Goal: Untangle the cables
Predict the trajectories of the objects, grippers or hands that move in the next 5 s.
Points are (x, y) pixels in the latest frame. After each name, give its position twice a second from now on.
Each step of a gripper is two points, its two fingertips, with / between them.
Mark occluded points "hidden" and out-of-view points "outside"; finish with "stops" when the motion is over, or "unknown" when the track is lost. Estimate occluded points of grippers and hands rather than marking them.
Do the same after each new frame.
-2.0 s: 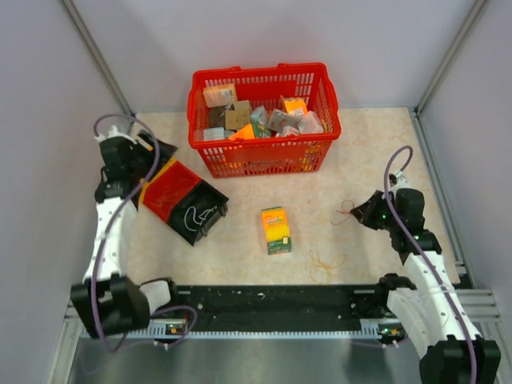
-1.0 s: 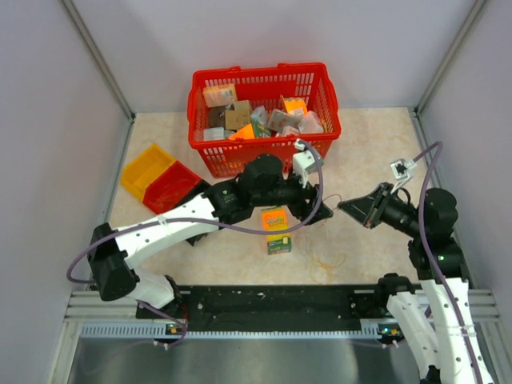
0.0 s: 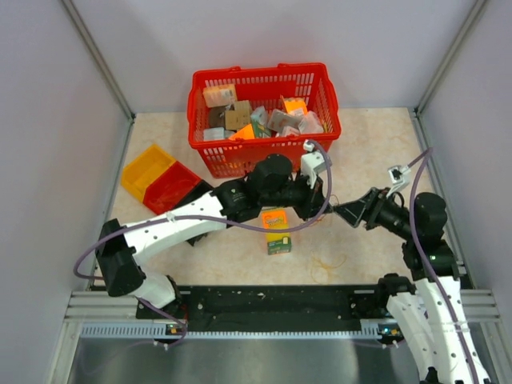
thin red cable: (323, 210) (310, 184) hidden (166, 190) hidden (170, 189) stops
thin white cable: (328, 254) (328, 254) (328, 254) (328, 254) (328, 254) (328, 254) (328, 254) (328, 253) (337, 194) (338, 195) (338, 198)
robot's left gripper: (333, 209)/(333, 209) (313, 179)/(313, 179) (185, 167)/(185, 167) (153, 169)/(153, 168) (164, 185)/(180, 167) (252, 189)/(269, 190) (301, 213)/(320, 221) (298, 208)/(318, 216) (299, 208)/(321, 218) (337, 222)/(351, 238) (322, 216)/(337, 229)
robot's right gripper: (333, 206)/(344, 205) (327, 223)/(338, 227) (330, 223)/(341, 229) (331, 223)/(342, 228) (332, 225)/(344, 230) (333, 232)/(342, 238) (330, 236)/(333, 238) (326, 235)/(327, 235) (334, 184)/(334, 184) stops

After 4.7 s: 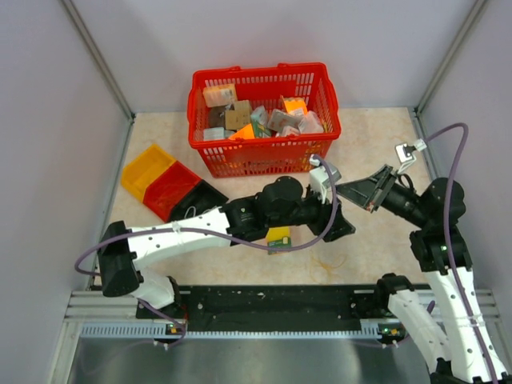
thin white cable: (338, 197) (337, 200) (341, 202) (295, 206) (203, 206) (198, 209) (199, 207) hidden hidden (199, 207) (199, 207)
thin yellow cable: (326, 266) (326, 266) (326, 266) (326, 266) (326, 266) (326, 266) (326, 266) (325, 265) (322, 260) (316, 228) (316, 226)
robot's left gripper: (342, 217)/(354, 230) (301, 208)/(324, 225) (336, 204)/(350, 215) (295, 201)/(295, 201) (200, 186)/(200, 186) (196, 214)/(213, 196) (220, 196)/(236, 183) (268, 200)/(286, 204) (279, 200)/(294, 211) (313, 221)/(320, 239) (325, 230)/(329, 245)
robot's right gripper: (333, 186)/(333, 186) (334, 186)/(334, 186) (336, 189)/(336, 189) (336, 193)/(354, 197) (337, 209)/(358, 213) (337, 215)/(355, 219) (324, 239)/(347, 246) (317, 256)/(342, 261) (319, 249)/(319, 249) (312, 225)/(312, 225) (314, 226)/(314, 226)

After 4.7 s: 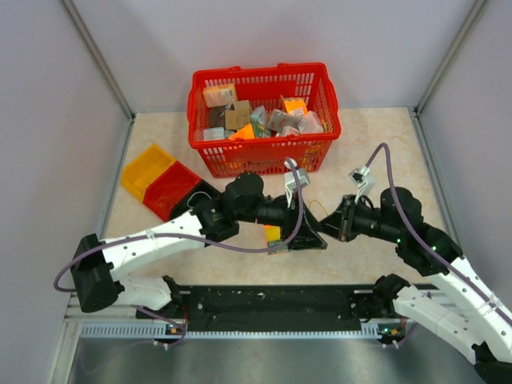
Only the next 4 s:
thin yellow cable: (317, 224) (316, 229) (313, 226) (264, 182) hidden hidden (147, 170) stops
robot's left gripper: (323, 229)/(327, 245) (312, 221)/(320, 242) (312, 227)/(320, 238) (264, 195)/(264, 195) (160, 169)/(160, 168) (140, 157)/(140, 157) (154, 176)/(151, 150) (181, 184)/(191, 164) (217, 165)/(228, 178)
robot's right gripper: (314, 225)/(314, 225) (314, 224)/(314, 224) (316, 222)/(316, 222) (314, 220)/(326, 216) (316, 220)/(328, 216) (321, 223)/(332, 219) (320, 223)/(332, 220) (315, 223)/(332, 221) (341, 210)/(370, 213)

